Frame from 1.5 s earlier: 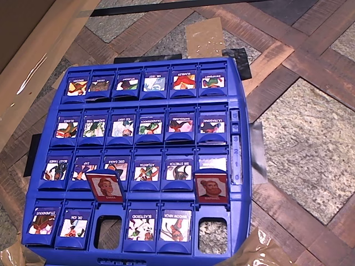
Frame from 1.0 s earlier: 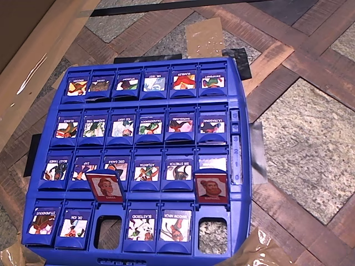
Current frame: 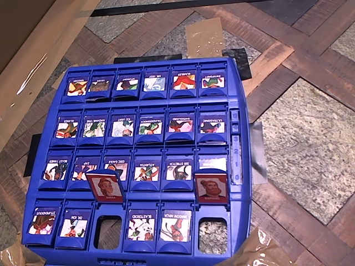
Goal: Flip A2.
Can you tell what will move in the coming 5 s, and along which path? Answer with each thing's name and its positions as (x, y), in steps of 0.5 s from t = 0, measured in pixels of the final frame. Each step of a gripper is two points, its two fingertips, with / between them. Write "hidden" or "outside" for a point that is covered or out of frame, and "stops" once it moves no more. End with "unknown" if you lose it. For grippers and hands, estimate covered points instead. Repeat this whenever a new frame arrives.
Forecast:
blue flip tile with Emma card: (106, 187) (106, 187) (106, 187) (106, 187) (106, 187) (106, 187) (106, 187) (106, 193) (108, 224) (108, 228) (108, 228)
red robot gripper: outside outside outside outside outside outside (101, 117)/(94, 114) (112, 165)/(105, 162) (111, 184)/(104, 181) (99, 157)/(92, 153) (89, 129)/(80, 125)

